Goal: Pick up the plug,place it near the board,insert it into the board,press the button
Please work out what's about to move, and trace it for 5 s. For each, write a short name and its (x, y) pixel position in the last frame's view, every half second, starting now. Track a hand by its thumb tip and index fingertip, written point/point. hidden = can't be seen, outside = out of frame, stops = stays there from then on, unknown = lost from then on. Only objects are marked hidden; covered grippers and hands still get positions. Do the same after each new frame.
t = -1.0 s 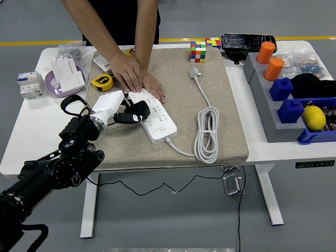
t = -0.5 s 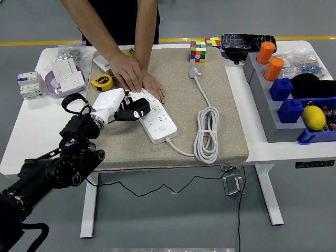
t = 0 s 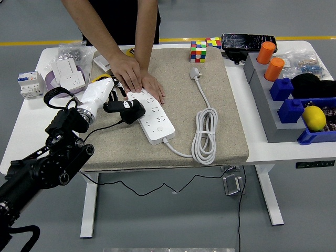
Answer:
black power adapter plug: (133, 112) (133, 112) (133, 112) (133, 112) (133, 112) (133, 113) (129, 109) (123, 103) (107, 114) (110, 121) (110, 123)
white and black robot hand: (137, 102)/(125, 96) (130, 93)/(125, 94) (149, 98)/(138, 85) (141, 113)/(134, 92) (142, 119)/(132, 102) (140, 120)/(130, 106) (136, 117)/(124, 103) (131, 112)/(119, 98) (114, 123)/(103, 109) (116, 130)/(106, 114) (118, 111)/(102, 89)
human hand on the left: (139, 80)/(141, 89) (139, 80)/(141, 89) (139, 80)/(141, 89) (139, 80)/(141, 89) (139, 80)/(141, 89) (139, 80)/(141, 89) (139, 80)/(141, 89) (139, 80)/(141, 89) (139, 80)/(141, 89) (139, 80)/(141, 89) (133, 52)/(134, 62)

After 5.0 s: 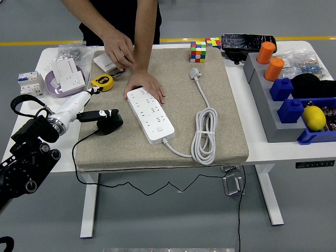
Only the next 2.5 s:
white and black robot hand: (118, 111)/(102, 89) (50, 60)/(57, 57) (14, 40)/(32, 43) (18, 50)/(32, 51) (28, 62)/(39, 64) (30, 74)/(38, 76)
human hand on the left: (133, 52)/(134, 62) (95, 27)/(94, 29) (80, 19)/(78, 17) stops

